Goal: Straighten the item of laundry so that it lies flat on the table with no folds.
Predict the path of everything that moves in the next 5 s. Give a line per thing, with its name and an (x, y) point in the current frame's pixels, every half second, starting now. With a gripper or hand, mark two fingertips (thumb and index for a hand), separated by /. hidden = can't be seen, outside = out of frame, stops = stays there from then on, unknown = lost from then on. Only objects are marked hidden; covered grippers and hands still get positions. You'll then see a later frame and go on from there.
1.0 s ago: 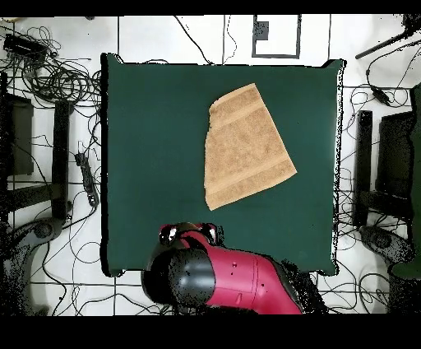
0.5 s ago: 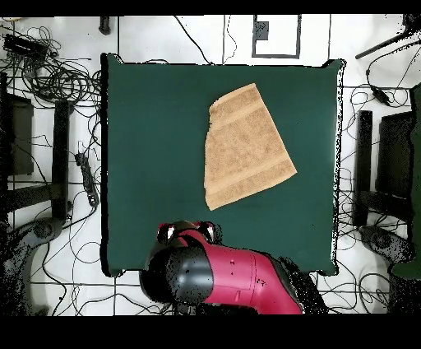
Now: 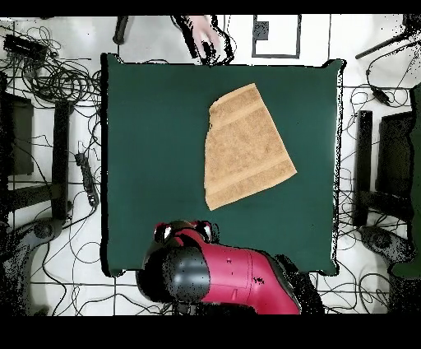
tan towel: (245, 147) (233, 125) (216, 91) (218, 117) (201, 109) (199, 111) (197, 110) (193, 105) (218, 160) stops
human hand: (196, 55)/(206, 63) (209, 74)/(214, 80) (214, 86)/(219, 95) (209, 84)/(218, 92) (196, 83)/(203, 98) (194, 102)/(205, 119) (185, 106)/(200, 119) (185, 107)/(207, 128) (228, 138)/(242, 145) (238, 78)/(246, 94) outside

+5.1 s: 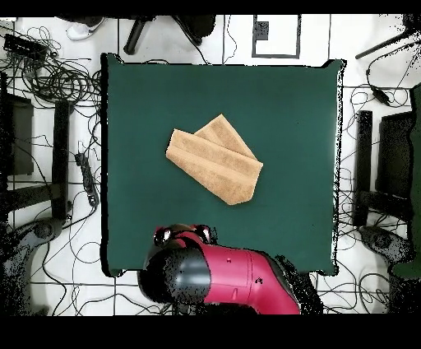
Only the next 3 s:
gripper: (179, 228)/(195, 228) (177, 233)/(193, 231) (173, 238)/(189, 236) (162, 249)/(179, 246) (169, 247)/(186, 245) (195, 246)/(211, 245) (201, 244)/(217, 244)

